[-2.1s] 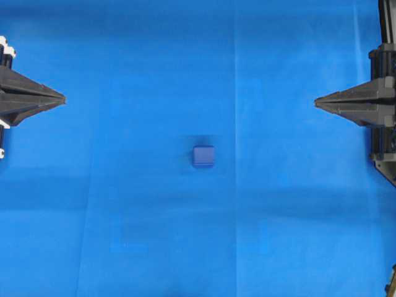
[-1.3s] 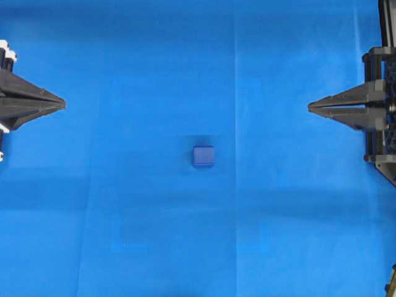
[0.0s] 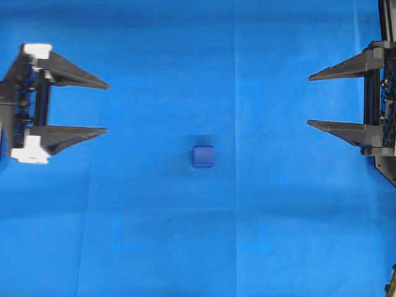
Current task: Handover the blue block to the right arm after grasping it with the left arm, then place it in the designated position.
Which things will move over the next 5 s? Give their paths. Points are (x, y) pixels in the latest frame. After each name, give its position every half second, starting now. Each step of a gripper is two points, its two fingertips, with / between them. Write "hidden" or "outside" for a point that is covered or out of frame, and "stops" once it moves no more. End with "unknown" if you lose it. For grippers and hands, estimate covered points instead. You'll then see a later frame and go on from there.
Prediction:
robot's left gripper: (109, 81)/(103, 136) (188, 82)/(185, 139) (224, 86)/(223, 142) (230, 96)/(230, 148) (219, 115)/(219, 165) (217, 116)/(218, 166) (217, 116)/(218, 166) (219, 116)/(219, 166) (216, 125)/(217, 172) (208, 141)/(209, 182) (209, 147)/(210, 186)
robot's right gripper: (313, 127)/(311, 72) (313, 127)/(311, 72) (312, 127)/(311, 72) (313, 127)/(311, 72) (312, 127)/(311, 72) (311, 128)/(309, 73) (311, 128)/(309, 73) (310, 128)/(308, 74) (309, 128)/(307, 74) (304, 130)/(302, 77) (302, 131)/(301, 78)

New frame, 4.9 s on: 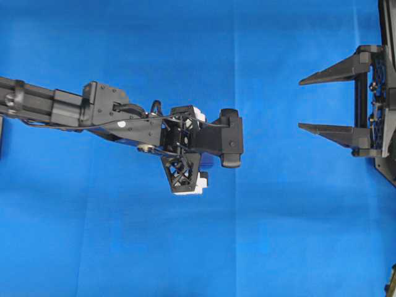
blue block: (204, 156) (204, 156) (202, 156) (204, 154) (204, 143) (203, 135) (203, 134) (202, 134) (202, 133) (195, 127) (185, 115)
robot's left gripper: (210, 146)/(211, 185) (209, 149)/(210, 185) (209, 156)/(210, 177) (209, 152)/(210, 174) (212, 139)/(212, 164) (211, 131)/(210, 158) (211, 131)/(210, 158) (211, 131)/(210, 158) (211, 130)/(210, 157) (205, 120)/(205, 147) (194, 105)/(193, 135)

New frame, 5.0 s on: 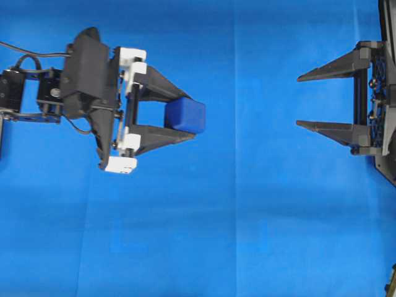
robot's right gripper: (301, 128)/(300, 74) (301, 127)/(300, 73) (302, 130)/(301, 72) (301, 137)/(304, 87) (301, 147)/(306, 117) (298, 146)/(305, 116) (297, 145)/(304, 116) (298, 145)/(305, 115) (297, 145)/(304, 116) (253, 143)/(250, 113) (196, 142)/(183, 114)

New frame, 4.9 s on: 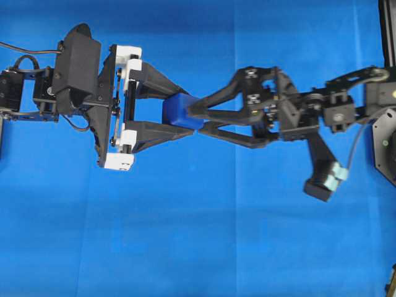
blue block: (183, 111) (183, 111) (183, 110) (187, 110) (192, 110) (227, 99) (260, 94) (264, 94) (270, 102) (274, 98) (280, 95)
robot's left gripper: (193, 101)/(192, 131) (193, 100)/(192, 130) (193, 99)/(192, 129) (194, 93)/(191, 141) (195, 89)/(192, 146) stops
robot's right gripper: (203, 142)/(190, 114) (186, 140)/(172, 114) (184, 128)/(174, 111) (184, 127)/(174, 110) (185, 127)/(175, 110) (229, 118)/(224, 100) (261, 114)/(258, 94) (262, 115)/(258, 94) (267, 122)/(264, 89) (269, 119)/(268, 84) (273, 116)/(273, 82)

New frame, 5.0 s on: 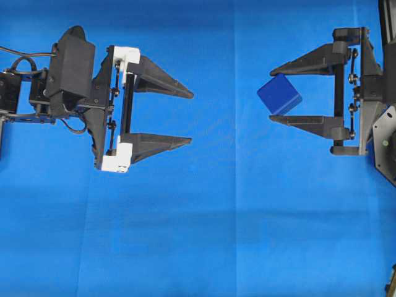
blue block: (280, 95) (280, 95) (280, 95) (280, 95) (281, 95) (290, 110) (293, 113) (295, 115) (289, 119) (263, 132) (229, 145)
robot's right gripper: (273, 116)/(273, 82) (273, 115)/(273, 81) (273, 116)/(273, 82) (273, 115)/(274, 81) (274, 116)/(274, 82) (282, 130)/(283, 99) (286, 133)/(287, 103) (285, 134)/(287, 103) (284, 134)/(285, 104) (254, 154)/(254, 125) (217, 157)/(218, 132)

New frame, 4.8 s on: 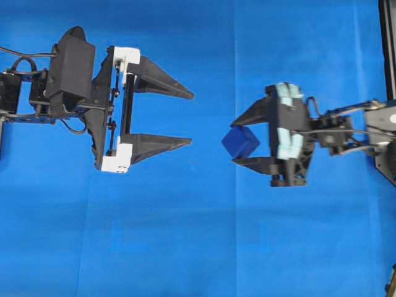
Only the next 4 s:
blue block: (241, 142) (213, 149) (198, 152) (194, 153) (205, 152) (213, 151) stops
robot's right gripper: (231, 160)/(231, 133) (205, 165)/(205, 141) (186, 170)/(187, 147) (185, 168)/(187, 145) (185, 175)/(188, 138) (185, 175)/(188, 141) (197, 164)/(200, 127) (238, 147)/(240, 104) (270, 135)/(271, 90)

